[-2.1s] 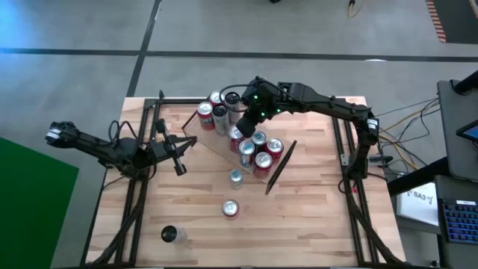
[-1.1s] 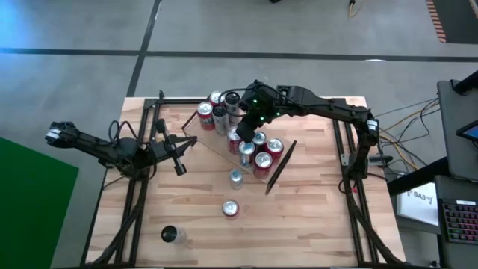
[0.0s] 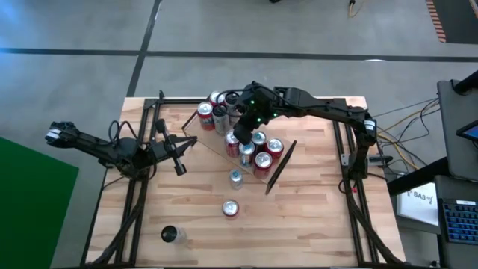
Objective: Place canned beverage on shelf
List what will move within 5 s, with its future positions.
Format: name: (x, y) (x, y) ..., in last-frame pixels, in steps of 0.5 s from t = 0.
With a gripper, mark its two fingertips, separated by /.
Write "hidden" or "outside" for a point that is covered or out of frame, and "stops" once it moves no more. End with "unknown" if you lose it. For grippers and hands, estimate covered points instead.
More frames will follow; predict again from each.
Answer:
red soda can: (231, 209) (231, 209) (231, 209) (231, 209) (231, 209) (231, 209) (231, 209) (231, 209) (226, 205) (208, 188) (204, 149)
robot's left gripper: (197, 137)/(197, 137) (198, 143)/(198, 143) (214, 164)/(214, 164) (230, 191)/(230, 191) (225, 211)/(225, 211) (232, 211)/(232, 226) (231, 200)/(233, 220) (232, 195)/(234, 214) (229, 197)/(231, 213) (210, 177)/(210, 194) (203, 136)/(204, 153)
robot's right gripper: (234, 128)/(234, 127) (238, 124)/(238, 124) (256, 169)/(256, 169) (269, 178)/(269, 178) (277, 194)/(277, 194) (292, 218)/(292, 218) (294, 226)/(294, 226) (294, 226)/(294, 226) (293, 226)/(293, 226) (291, 223)/(291, 223) (283, 214)/(283, 214)

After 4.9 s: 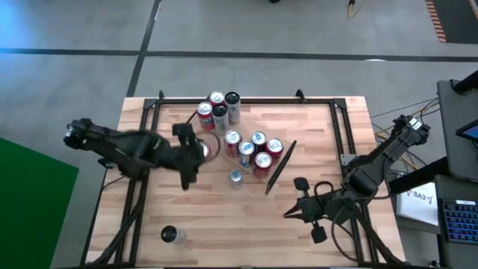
red soda can: (203, 152) (206, 136) (208, 137) (210, 138) (211, 136) (210, 136) (210, 136) (210, 136) (210, 135) stops
robot's left gripper: (204, 143)/(205, 160) (208, 127)/(207, 143) (209, 125)/(209, 141) (211, 126)/(212, 143) (210, 120)/(211, 139) (210, 128)/(211, 149) (199, 151)/(201, 169) (207, 146)/(210, 152) (210, 145)/(210, 145) (208, 141)/(208, 141) (203, 142)/(203, 142)
robot's right gripper: (284, 217)/(284, 217) (281, 212)/(281, 212) (281, 209)/(281, 209) (281, 209)/(281, 209) (281, 209)/(281, 209) (272, 192)/(272, 192) (258, 142)/(258, 142) (259, 127)/(259, 127) stops

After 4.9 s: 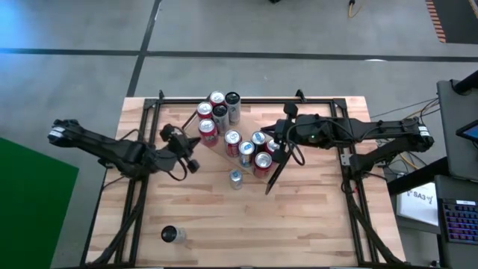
robot's left gripper: (200, 138)/(200, 138) (214, 142)/(214, 142) (208, 139)/(208, 139) (215, 145)/(215, 145) (209, 127)/(209, 127) (207, 129)/(207, 129) (198, 126)/(198, 126) (216, 138)/(216, 138) (208, 134)/(208, 134) (201, 137)/(201, 137) (209, 141)/(209, 141)

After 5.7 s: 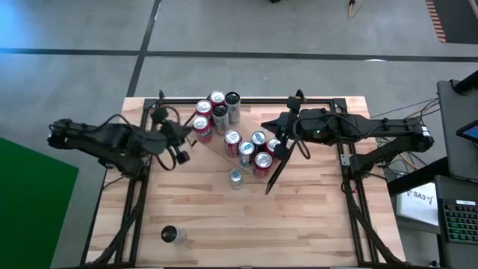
robot's left gripper: (195, 129)/(195, 129) (196, 126)/(196, 126) (196, 120)/(196, 120) (196, 122)/(196, 122) (193, 121)/(193, 121) (192, 117)/(192, 117) (200, 135)/(200, 135) (201, 135)/(201, 135) (197, 132)/(197, 132) stops
robot's right gripper: (261, 125)/(261, 125) (263, 102)/(263, 102) (263, 102)/(263, 102) stops

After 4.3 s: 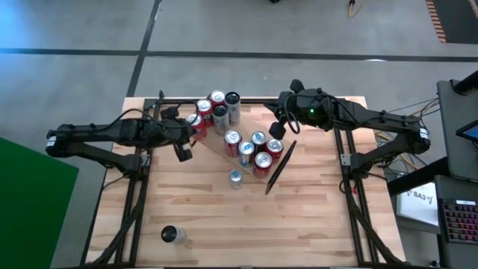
robot's left gripper: (196, 131)/(196, 131) (196, 132)/(196, 132) (197, 145)/(197, 145) (200, 167)/(200, 167) (200, 176)/(200, 176) (191, 195)/(191, 195) (180, 212)/(180, 213) (166, 223)/(171, 236) (161, 221)/(168, 238) (165, 227)/(172, 243) (165, 224)/(172, 240)
robot's right gripper: (264, 104)/(264, 104) (265, 105)/(265, 105) (262, 116)/(262, 116) (260, 129)/(260, 129) (259, 135)/(259, 135) (259, 136)/(259, 136) (258, 138)/(258, 138) (259, 138)/(259, 138) (259, 142)/(259, 142) stops

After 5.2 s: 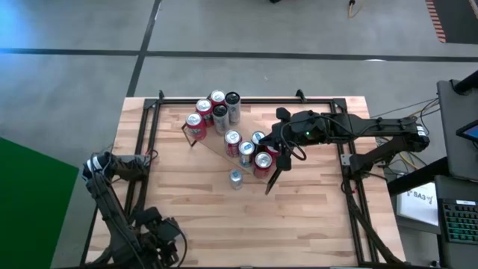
silver can with black top: (174, 235) (174, 235) (174, 235) (178, 231) (196, 208) (199, 170) (202, 137) (208, 134) (212, 134) stops
robot's left gripper: (167, 224)/(173, 240) (169, 224)/(175, 239) (168, 223)/(174, 237) (169, 222)/(175, 236) (188, 200)/(192, 216) (192, 155)/(195, 171) (200, 128)/(197, 143) (208, 124)/(203, 138) (212, 125)/(206, 138) (214, 120)/(208, 137) (213, 119)/(208, 135)

